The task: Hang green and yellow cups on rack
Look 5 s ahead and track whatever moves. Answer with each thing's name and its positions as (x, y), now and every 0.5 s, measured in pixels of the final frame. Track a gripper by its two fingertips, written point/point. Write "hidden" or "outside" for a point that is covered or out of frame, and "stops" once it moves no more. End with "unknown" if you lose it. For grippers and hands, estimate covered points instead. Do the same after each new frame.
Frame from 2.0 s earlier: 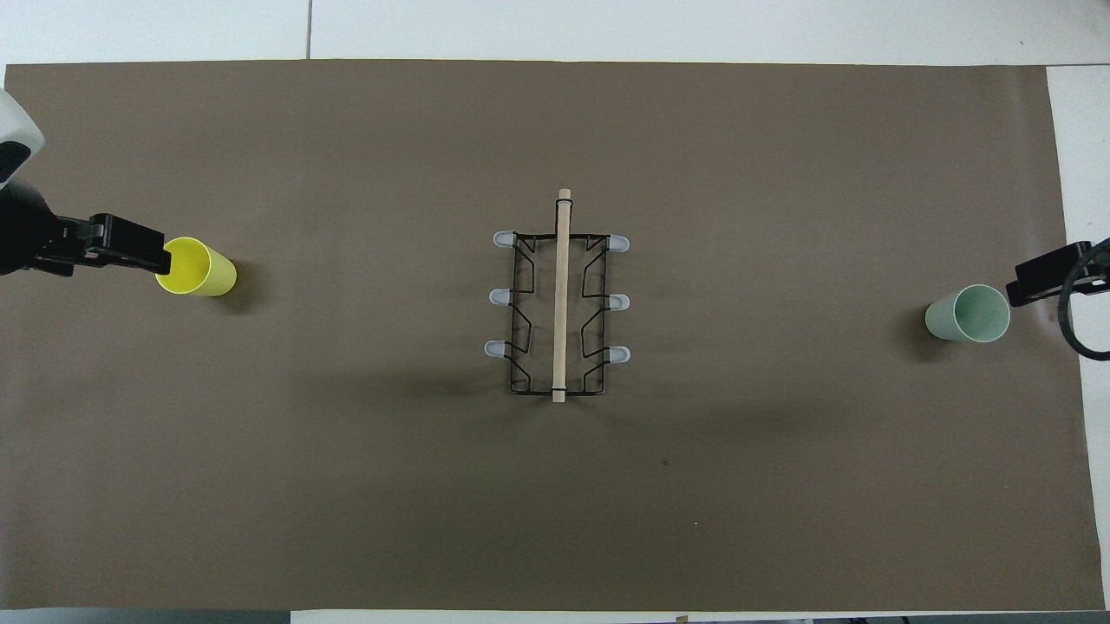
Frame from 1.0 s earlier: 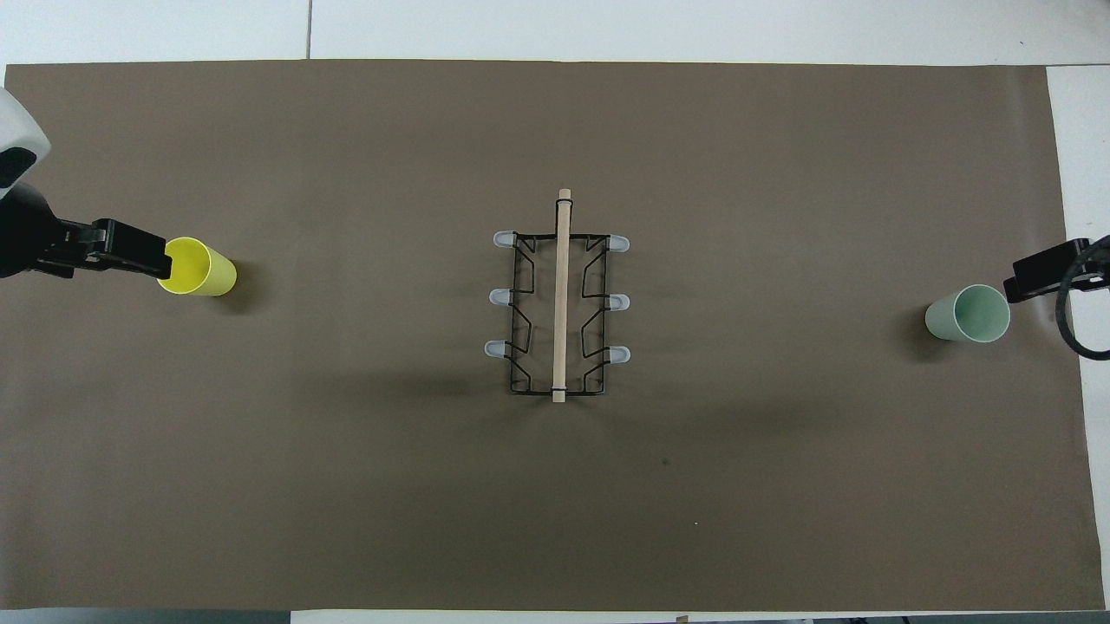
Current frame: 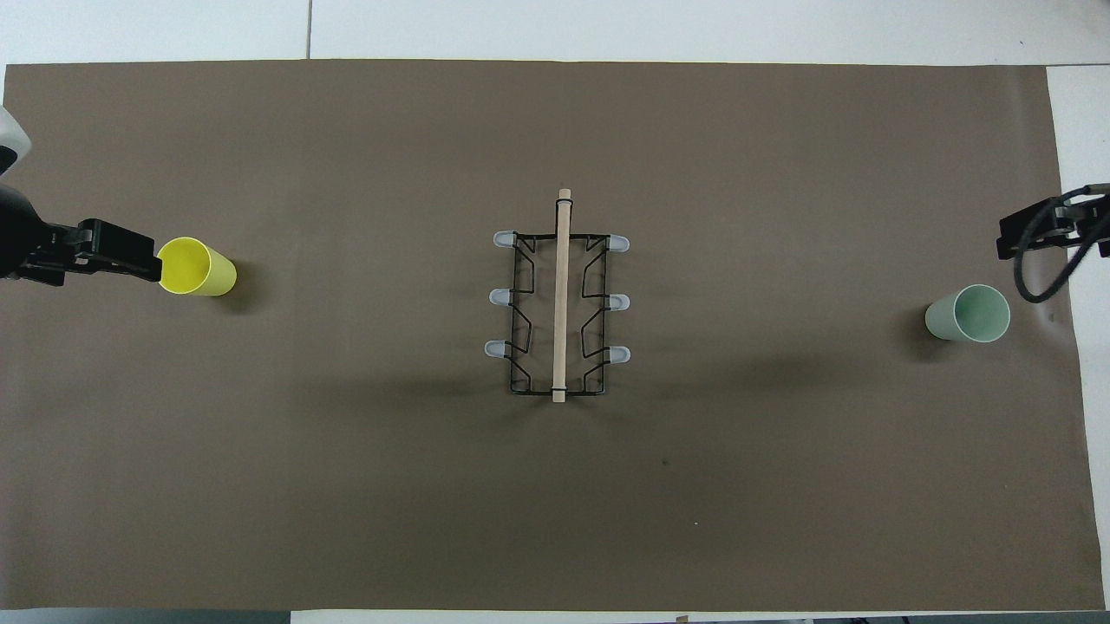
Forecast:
yellow cup: (194, 267) (194, 267) (194, 267) (194, 267) (194, 267) (194, 267) (194, 267) (196, 267) (196, 242) (243, 243) (339, 281)
green cup: (968, 314) (968, 314) (968, 314) (968, 314) (968, 314) (968, 314) (968, 314) (978, 312) (992, 301) hidden hidden
robot's left gripper: (150, 268)/(58, 274) (111, 229)/(30, 258) (102, 180)/(57, 244) (62, 173)/(63, 241) (122, 236)/(129, 296) (165, 244)/(186, 299) (188, 245)/(215, 297) (197, 249)/(220, 288) (188, 217)/(211, 258) (240, 205)/(245, 257) (334, 244)/(313, 291)
robot's right gripper: (1103, 247)/(1007, 249) (1022, 216)/(936, 250) (959, 242)/(927, 308) (909, 271)/(923, 336) (910, 286)/(934, 345) (929, 284)/(947, 344) (953, 281)/(969, 341) (973, 281)/(989, 339) (988, 279)/(995, 324) (1042, 261)/(1026, 305) (983, 280)/(955, 316)

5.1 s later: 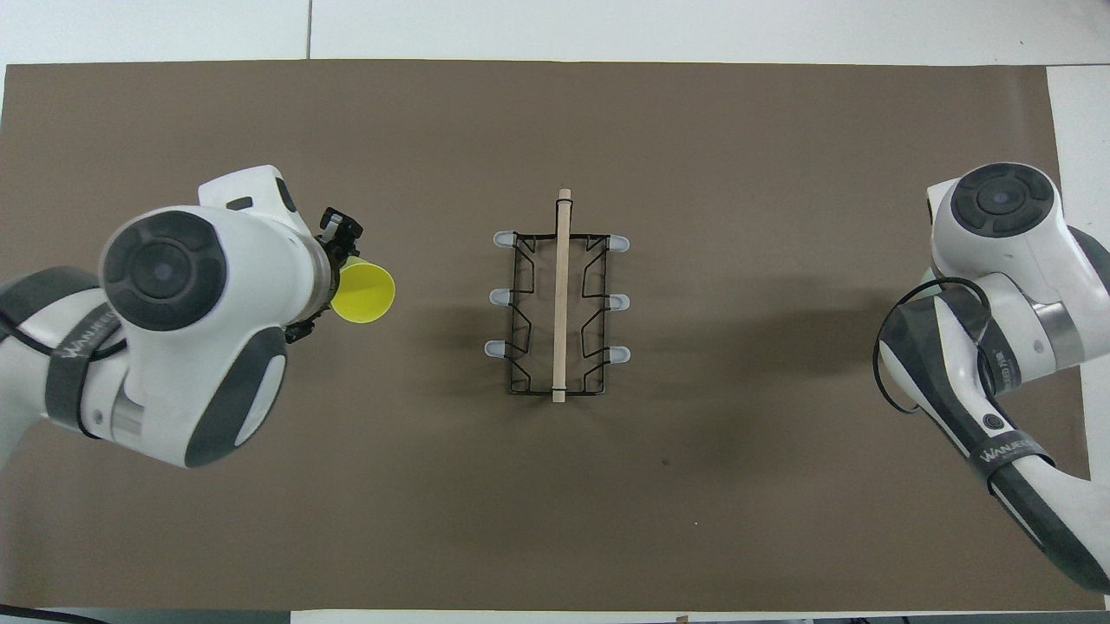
yellow cup: (361, 291) (393, 309) (447, 323) (476, 342) (491, 350) hidden (501, 350) stops
green cup: hidden (887, 310) (857, 314) (822, 331) (761, 358) (675, 362) (644, 358) (635, 348) (631, 337) (627, 347) (621, 366)
robot's left gripper: (349, 250)/(325, 297) (411, 285)/(384, 329) (460, 300)/(431, 342) (488, 320)/(457, 362) (512, 321)/(472, 372) (485, 302)/(422, 351) (360, 271)/(281, 294) (214, 255)/(137, 267) (125, 246)/(36, 253) (55, 276)/outside (53, 281)/outside
robot's right gripper: (982, 277)/(953, 313) (911, 310)/(878, 341) (854, 308)/(835, 335) (798, 309)/(797, 338) (738, 344)/(738, 386) (660, 333)/(652, 375) (627, 326)/(616, 365) (620, 323)/(608, 362) (620, 308)/(607, 346) (619, 321)/(605, 357) (608, 339)/(594, 376)

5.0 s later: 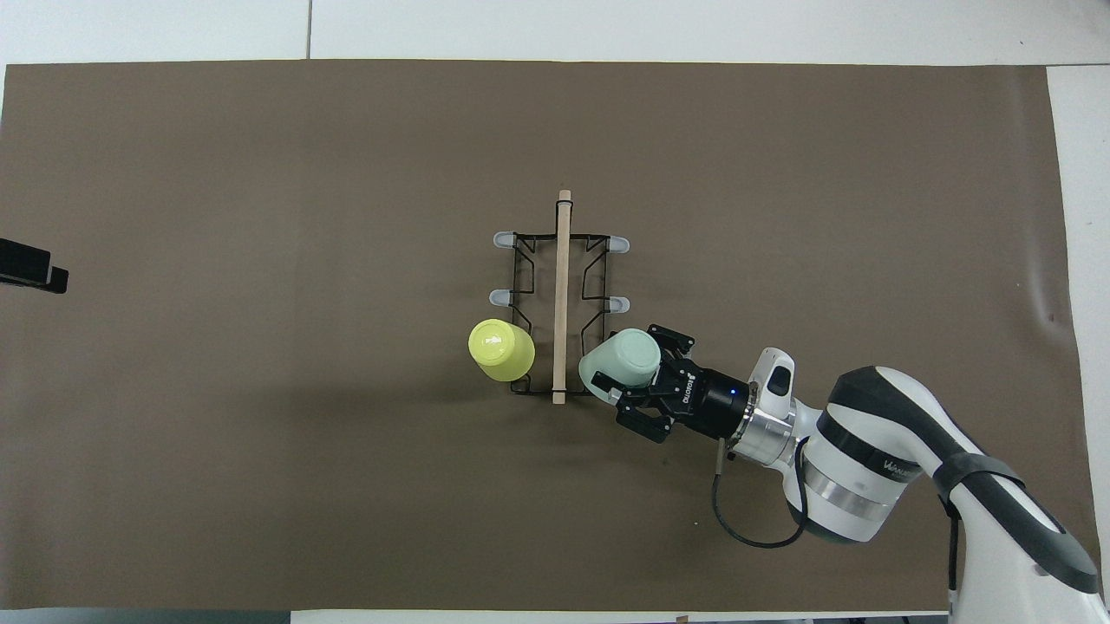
robot's left gripper: (53, 281)/outside (64, 279)/outside (75, 277)/outside (82, 276)/outside stops
robot's right gripper: (608, 338)/(594, 375) (609, 344)/(594, 380) (604, 347)/(587, 382) (612, 347)/(591, 398) (702, 333)/(693, 390) (825, 310)/(828, 370) (926, 276)/(914, 331) (1004, 268)/(954, 314) (1055, 312)/(968, 336) (1068, 325)/(973, 334) (1092, 321)/(996, 325)

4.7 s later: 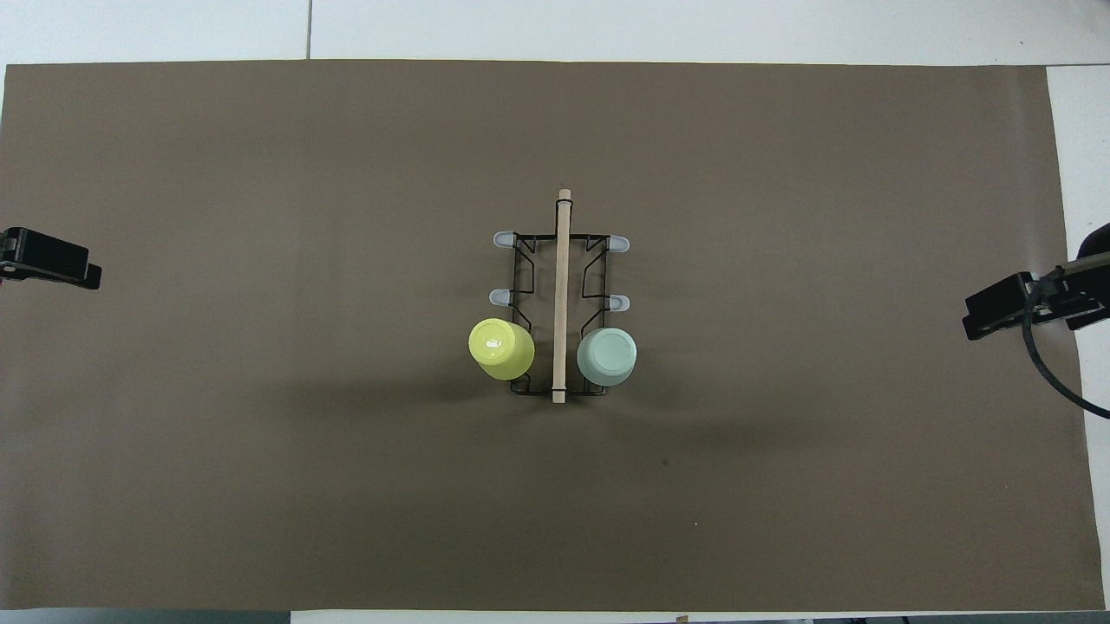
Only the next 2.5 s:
robot's right gripper: (1070, 320)/(975, 328) (1102, 322)/(1006, 324) (1094, 316)/(998, 320) (1094, 305)/(998, 310) (1104, 279)/(1005, 285) (1106, 278)/(1007, 283)

